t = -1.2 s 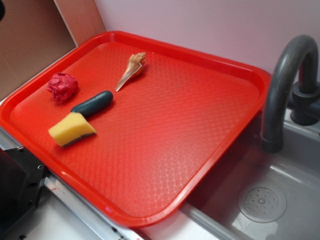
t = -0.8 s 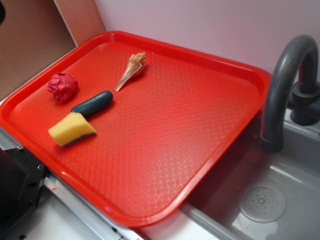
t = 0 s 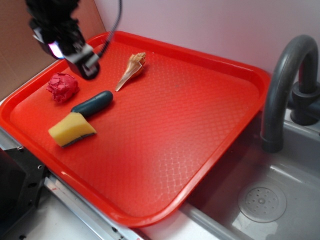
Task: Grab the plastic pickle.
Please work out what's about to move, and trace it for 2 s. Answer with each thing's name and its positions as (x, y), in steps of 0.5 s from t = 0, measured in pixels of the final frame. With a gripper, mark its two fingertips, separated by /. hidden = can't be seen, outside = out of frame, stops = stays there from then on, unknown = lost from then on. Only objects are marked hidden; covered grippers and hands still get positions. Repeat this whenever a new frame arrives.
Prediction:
robot's right gripper: (66, 58)/(90, 72) (88, 75)/(109, 90) (93, 91)/(113, 105) (99, 100)/(115, 111) (100, 95)/(115, 103)

